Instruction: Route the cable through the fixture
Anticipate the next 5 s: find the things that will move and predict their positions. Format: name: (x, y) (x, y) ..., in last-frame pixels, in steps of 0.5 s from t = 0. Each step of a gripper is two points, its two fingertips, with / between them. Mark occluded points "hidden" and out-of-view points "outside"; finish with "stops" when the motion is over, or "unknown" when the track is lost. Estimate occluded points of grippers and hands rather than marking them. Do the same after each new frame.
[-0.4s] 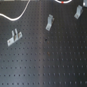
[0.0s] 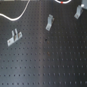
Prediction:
white cable: (59, 2) (57, 1) (55, 1) (54, 0) (54, 0) (54, 0) (55, 0) (56, 0) (56, 0) (56, 0) (55, 0)
robot gripper: outside outside (73, 6)/(73, 5) (72, 6)/(72, 5) (66, 3)/(67, 2) outside outside outside (78, 4)/(79, 3) (77, 6)/(78, 5) (75, 7)/(76, 6)

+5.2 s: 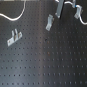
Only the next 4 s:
robot gripper: (74, 7)/(75, 6) (75, 8)/(76, 7) (76, 8)/(77, 7) (76, 10)/(77, 8) (75, 10)/(76, 9) (74, 11)/(75, 10) (69, 13)/(70, 12) (67, 14)/(68, 13) (65, 15)/(66, 14)

